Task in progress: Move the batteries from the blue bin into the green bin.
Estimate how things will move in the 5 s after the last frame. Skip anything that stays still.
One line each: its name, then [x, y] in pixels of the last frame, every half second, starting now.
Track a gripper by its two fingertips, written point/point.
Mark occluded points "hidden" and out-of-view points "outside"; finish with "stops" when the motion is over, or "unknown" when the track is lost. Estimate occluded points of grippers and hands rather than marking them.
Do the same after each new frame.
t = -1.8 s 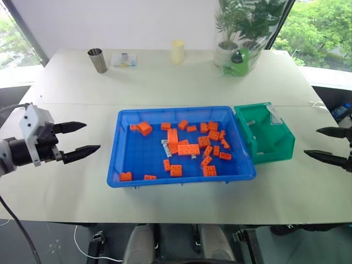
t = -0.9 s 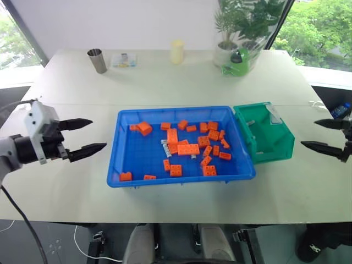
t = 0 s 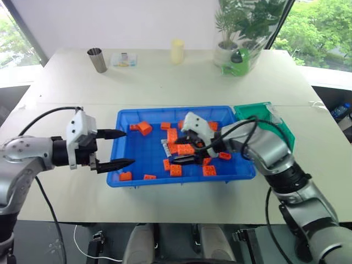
white battery: [167, 150] [167, 150] [166, 149] [194, 133] [222, 117] [249, 118] hidden hidden hidden [262, 144] [261, 143]
long orange brick: [173, 136] [173, 136] hidden hidden [174, 135] [171, 135] [172, 134] [172, 134] [163, 133] [145, 141] [130, 158]
left gripper: [127, 134]/[135, 161] [131, 129]/[139, 156] [130, 128]/[139, 155] [134, 129]/[142, 155] [137, 129]/[145, 155] [140, 128]/[147, 154] [138, 129]/[147, 155] [137, 129]/[146, 156] stops
right gripper: [174, 142]/[170, 161] [167, 144]/[177, 160] [163, 146]/[164, 153] [192, 132]/[193, 137] [221, 117]/[221, 120] [231, 122]/[230, 124] [193, 131]/[192, 133] [167, 134]/[166, 138] [160, 131]/[158, 134] [150, 131]/[148, 139] [151, 135]/[149, 148]

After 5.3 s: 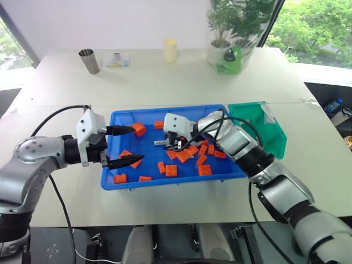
white battery: [260, 142] [261, 143] [264, 145] [264, 145] [266, 146] hidden hidden [266, 146] hidden hidden hidden
white battery: [162, 142] [163, 142] [223, 111] [257, 129] [259, 129] hidden hidden [259, 129] hidden hidden hidden
white battery: [191, 152] [193, 152] [195, 152] [194, 151] [196, 152] [196, 152] hidden [195, 151] [195, 151] [199, 150] [195, 148]
long orange brick: [187, 152] [189, 152] [191, 153] [191, 153] [192, 153] [192, 153] [175, 152] [144, 148] stops
small orange brick: [201, 161] [202, 161] [205, 161] [204, 161] [206, 161] [206, 161] [206, 160] [207, 160] [206, 160] [211, 162] [211, 162]
small orange brick: [220, 155] [221, 155] [224, 156] [223, 156] [224, 156] [224, 156] [223, 155] hidden [223, 155] [224, 157] [225, 162]
left gripper: [136, 130]/[145, 156] [136, 127]/[145, 153] [143, 125]/[151, 151] [147, 123]/[155, 149] [147, 124]/[155, 151] [147, 128]/[156, 155] [148, 128]/[156, 155] [148, 127]/[157, 154] [152, 124]/[160, 152] stops
right gripper: [167, 137]/[165, 148] [164, 139]/[164, 145] [226, 101]/[221, 111] [242, 107]/[234, 128] [202, 117]/[204, 141] [182, 145]/[193, 165] [170, 147]/[176, 160] [155, 137]/[160, 158] [192, 138]/[194, 157] [195, 142]/[197, 160] [192, 145]/[191, 151]

